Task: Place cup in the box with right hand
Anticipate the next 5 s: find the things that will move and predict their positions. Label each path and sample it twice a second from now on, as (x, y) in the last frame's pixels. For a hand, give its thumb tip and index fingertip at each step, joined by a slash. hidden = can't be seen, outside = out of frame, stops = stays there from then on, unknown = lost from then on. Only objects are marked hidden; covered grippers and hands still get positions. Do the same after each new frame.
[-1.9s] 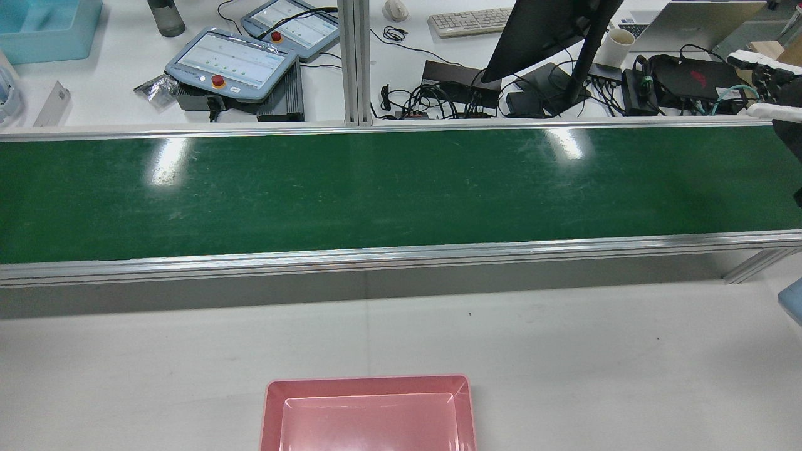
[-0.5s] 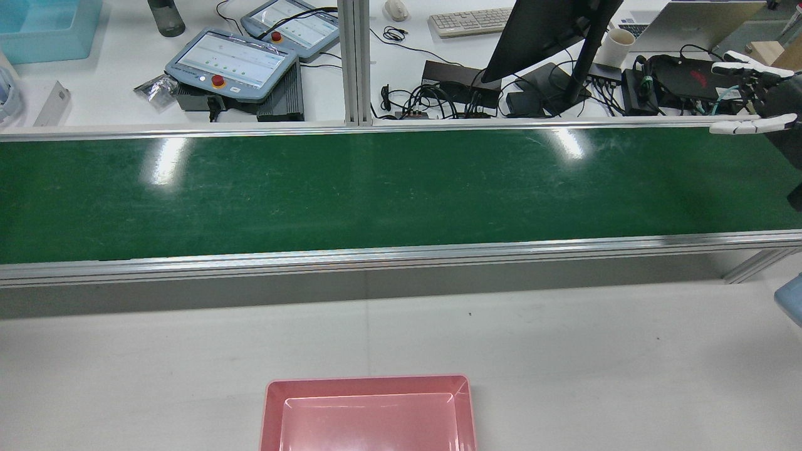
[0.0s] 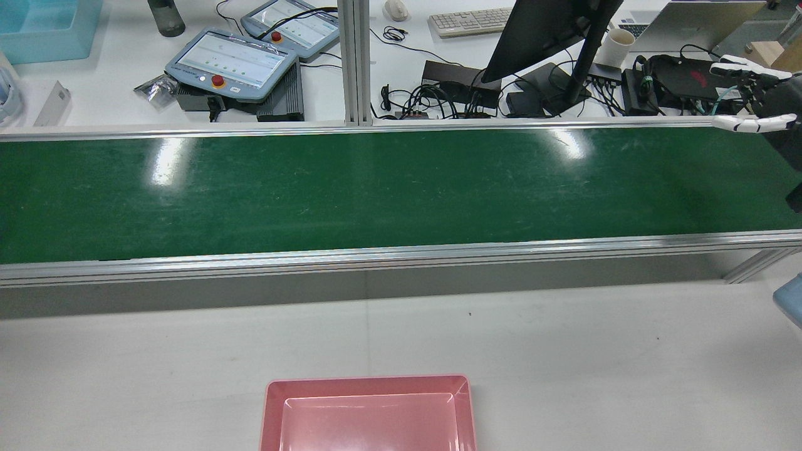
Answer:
light blue plastic cup: hidden hidden hidden (24, 165) (55, 165) (90, 164) (126, 162) (162, 162) (200, 160) (236, 159) (272, 158)

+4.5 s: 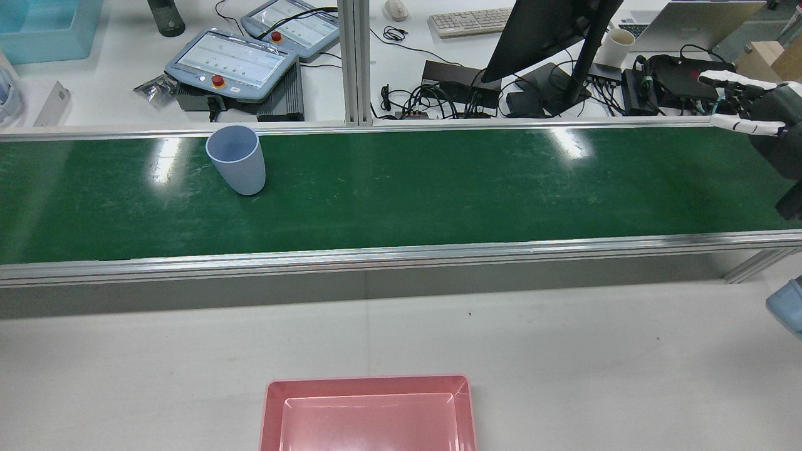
light blue plastic cup: (237, 159) (273, 158) (310, 157) (345, 156) (382, 155) (418, 154) (452, 153) (487, 152) (520, 151) (556, 151) (589, 150)
right robot hand: (713, 120)/(700, 75) (715, 124)/(700, 75) (717, 128)/(699, 75) (719, 131)/(698, 76) (718, 133)/(697, 77) (714, 133)/(694, 77) (710, 132)/(690, 76) (705, 131)/(686, 74) (692, 136)/(671, 79) (682, 140)/(665, 88) (678, 148)/(660, 97)

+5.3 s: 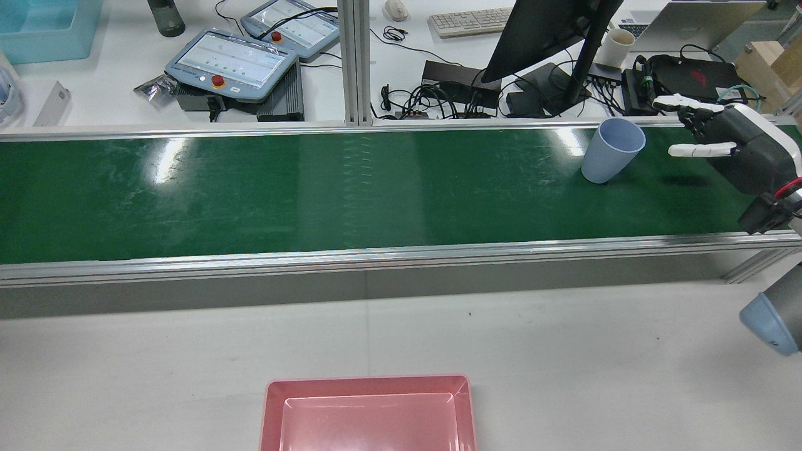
light blue plastic cup: (613, 149) (641, 148) (668, 146) (677, 143) (677, 117) (585, 151) (462, 294) hidden hidden (371, 414) (371, 413)
right robot hand: (670, 150)/(654, 100) (663, 149)/(646, 101) (657, 147)/(640, 104) (664, 134)/(649, 127) (672, 109)/(651, 97) (582, 147)/(553, 126) (457, 296)/(426, 269) (403, 398)/(357, 349) (402, 443)/(325, 366) (420, 450)/(328, 355) (496, 188)/(456, 119)

